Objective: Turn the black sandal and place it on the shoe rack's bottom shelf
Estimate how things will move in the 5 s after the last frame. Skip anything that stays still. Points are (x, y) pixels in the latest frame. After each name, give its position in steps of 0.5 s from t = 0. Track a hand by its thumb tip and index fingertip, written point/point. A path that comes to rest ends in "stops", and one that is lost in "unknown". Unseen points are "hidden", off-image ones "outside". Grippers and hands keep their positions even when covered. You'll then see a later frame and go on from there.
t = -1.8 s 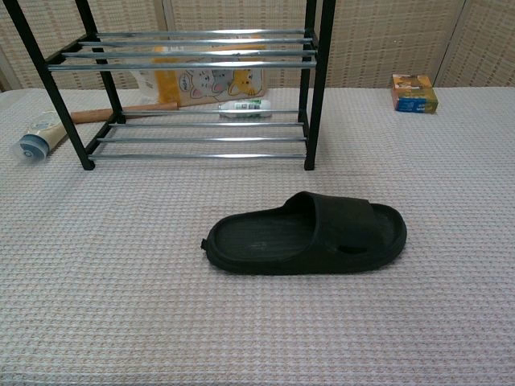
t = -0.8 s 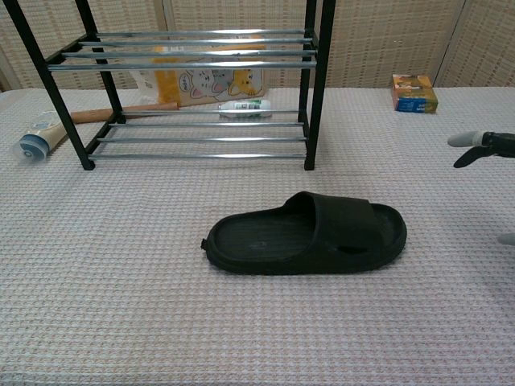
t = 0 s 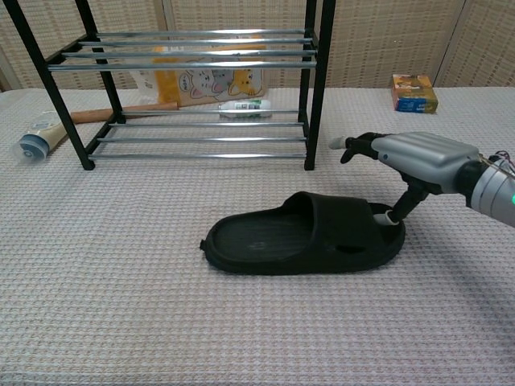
black sandal: (304, 236) (252, 243) (231, 247) (228, 248) (202, 261) (191, 265) (191, 265) (191, 265) (190, 265) (197, 262) (219, 249)
right robot hand: (374, 218)/(330, 146) (315, 205)/(275, 132) (314, 211)/(275, 134) (315, 228)/(271, 151) (278, 223)/(233, 150) (237, 199)/(194, 122) (237, 226)/(172, 174) (246, 245)/(179, 202) (248, 261)/(178, 225) (243, 259)/(173, 225) (252, 241)/(188, 207)

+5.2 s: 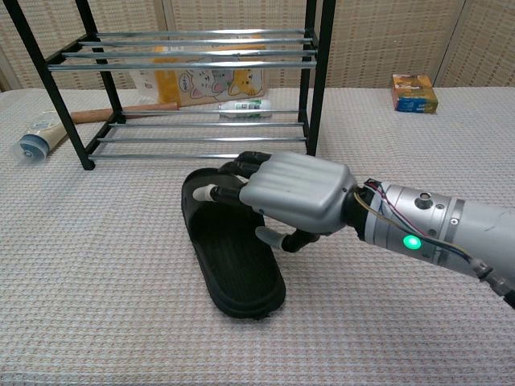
black sandal: (231, 242) (231, 242) (231, 242) (231, 242) (231, 242) (231, 243) (233, 243) (232, 237) (228, 208) (220, 177) (218, 147)
left robot hand: outside outside (22, 190)/(68, 121) (126, 262)/(225, 202) (184, 277)/(291, 242) (201, 281)/(301, 259) (204, 283)/(295, 264) (203, 274)/(286, 260) (197, 248)/(280, 235) (192, 216)/(267, 206) (194, 182)/(261, 171)
right robot hand: (257, 231)/(194, 195) (350, 168)/(294, 107) (513, 92)/(497, 33) outside outside outside outside outside outside outside outside

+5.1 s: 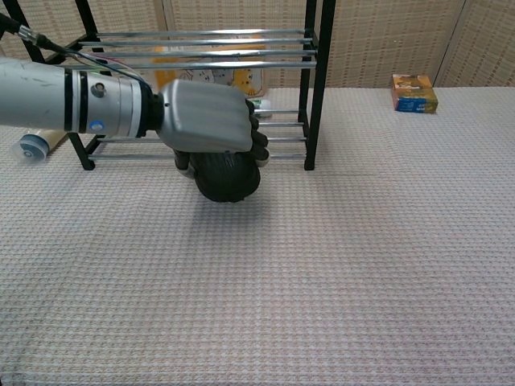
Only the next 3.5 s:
black sandal: (218, 142) (204, 131) (193, 128) (193, 135) (190, 133) (183, 129) stops
left robot hand: (195, 175)/(260, 164) (184, 161)/(244, 152) (169, 159)/(233, 146) (164, 171)/(238, 152) (158, 179)/(232, 160) (145, 176)/(214, 157) (119, 185)/(187, 152) (69, 204)/(138, 144)

